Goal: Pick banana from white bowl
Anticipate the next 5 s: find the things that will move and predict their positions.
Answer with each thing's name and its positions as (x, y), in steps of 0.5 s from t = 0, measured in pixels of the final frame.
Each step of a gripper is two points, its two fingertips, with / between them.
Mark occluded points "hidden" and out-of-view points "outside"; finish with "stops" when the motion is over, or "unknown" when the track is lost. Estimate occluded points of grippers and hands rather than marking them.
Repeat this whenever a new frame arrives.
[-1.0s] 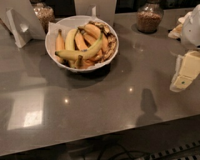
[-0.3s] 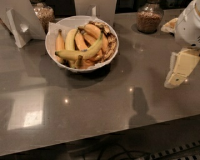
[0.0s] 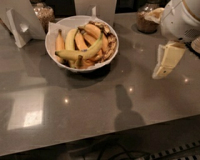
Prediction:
robot gripper: (145, 18)/(154, 78) (114, 6)/(133, 67) (98, 4)/(122, 63) (89, 6)/(116, 62) (80, 18)/(102, 62) (78, 36)/(91, 57) (76, 44)/(87, 59) (76, 45)/(89, 63) (78, 48)/(91, 64) (82, 49)/(90, 61) (86, 49)/(93, 58)

